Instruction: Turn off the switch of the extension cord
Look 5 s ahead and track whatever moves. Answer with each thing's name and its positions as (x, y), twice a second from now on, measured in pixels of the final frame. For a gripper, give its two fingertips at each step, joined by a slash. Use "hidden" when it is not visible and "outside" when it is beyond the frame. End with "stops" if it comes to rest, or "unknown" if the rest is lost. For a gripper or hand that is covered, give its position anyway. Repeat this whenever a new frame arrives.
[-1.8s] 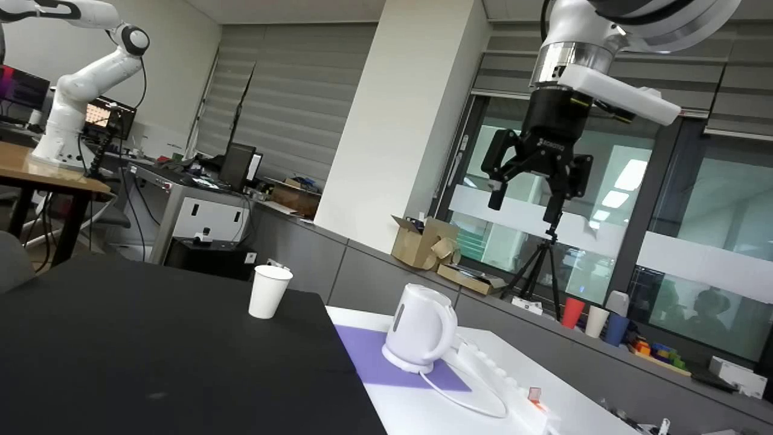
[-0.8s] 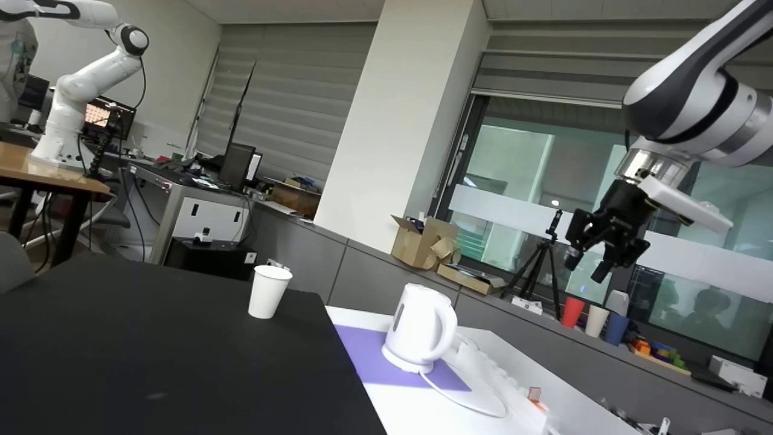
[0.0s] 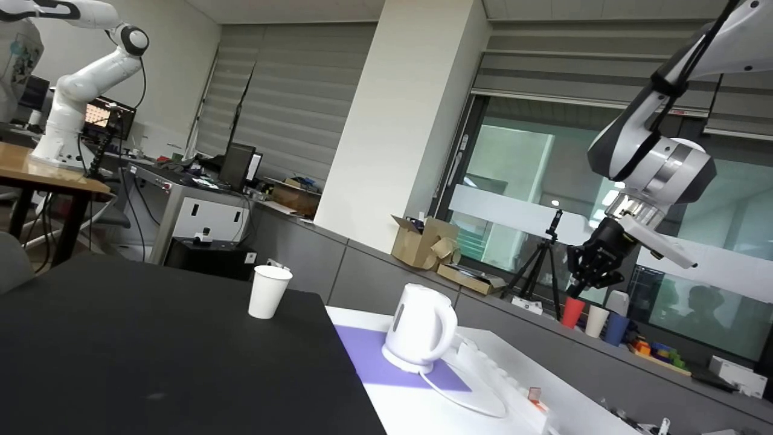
gripper: (571, 296)/(571, 296) (571, 296)/(571, 296) (569, 300)/(569, 300) (555, 323)/(554, 323) (541, 357)/(541, 357) (560, 387)/(559, 387) (569, 399)/(569, 399) (565, 402)/(564, 402) (557, 400)/(557, 399) (557, 400)/(557, 400) (552, 407)/(551, 407)

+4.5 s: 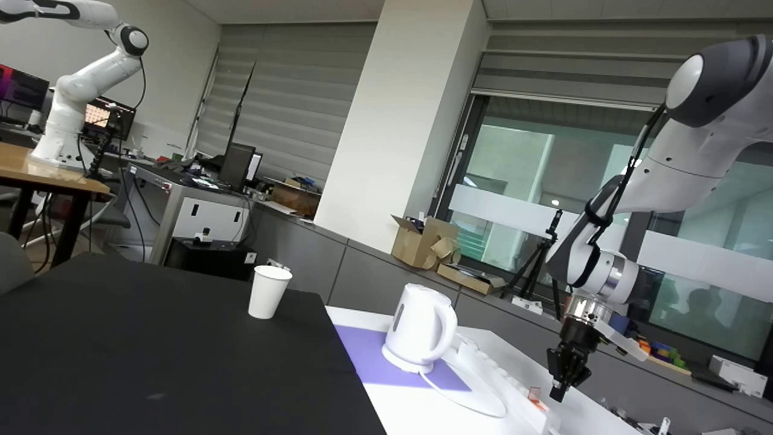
white extension cord power strip: (506, 389) (506, 389) (506, 389) (505, 388) (505, 388) (502, 386) (497, 384) (492, 381) stops
gripper: (557, 400)/(557, 400) (551, 407)/(551, 407) (548, 408)/(547, 408) (547, 407)/(547, 407) (546, 407)/(546, 407) (545, 406)/(544, 406) (537, 403)/(537, 403) (531, 400)/(530, 400) stops

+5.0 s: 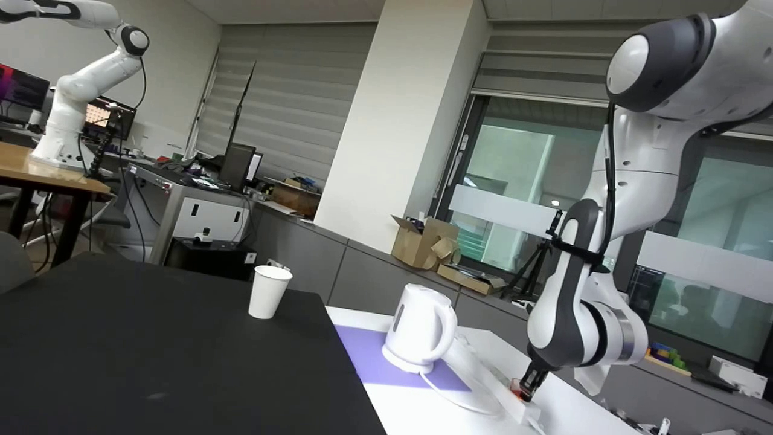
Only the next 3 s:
gripper: (525, 397)/(525, 397) (524, 398)/(524, 398) (523, 398)/(523, 398) (520, 397)/(520, 398) (505, 396)/(505, 396) (501, 371)/(500, 371) (512, 345)/(512, 345)

